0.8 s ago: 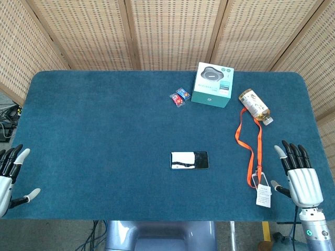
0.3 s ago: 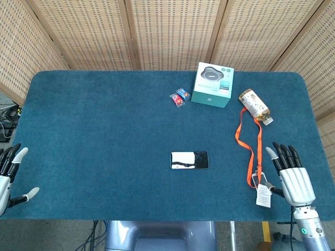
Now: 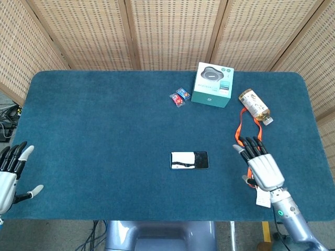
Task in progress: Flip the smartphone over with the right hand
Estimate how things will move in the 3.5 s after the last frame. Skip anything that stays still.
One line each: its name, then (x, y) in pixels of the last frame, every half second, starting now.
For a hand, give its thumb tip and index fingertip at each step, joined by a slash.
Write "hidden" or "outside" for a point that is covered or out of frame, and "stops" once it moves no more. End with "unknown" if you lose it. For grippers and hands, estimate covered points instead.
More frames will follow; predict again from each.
light blue smartphone: (189, 161) (189, 161) (189, 161) (189, 161) (192, 154) (196, 147) (191, 141) (191, 141)
left robot hand: (43, 186)/(33, 146) (43, 181)/(35, 142) (45, 179)/(37, 141) (43, 178)/(33, 139) (43, 179)/(33, 139) (42, 179)/(32, 140) stops
right robot hand: (243, 177)/(234, 146) (201, 170)/(189, 150) (189, 173)/(179, 155) (187, 170)/(175, 154) (189, 164)/(179, 150) (191, 155)/(183, 144) (193, 137)/(186, 124) (192, 132)/(183, 112)

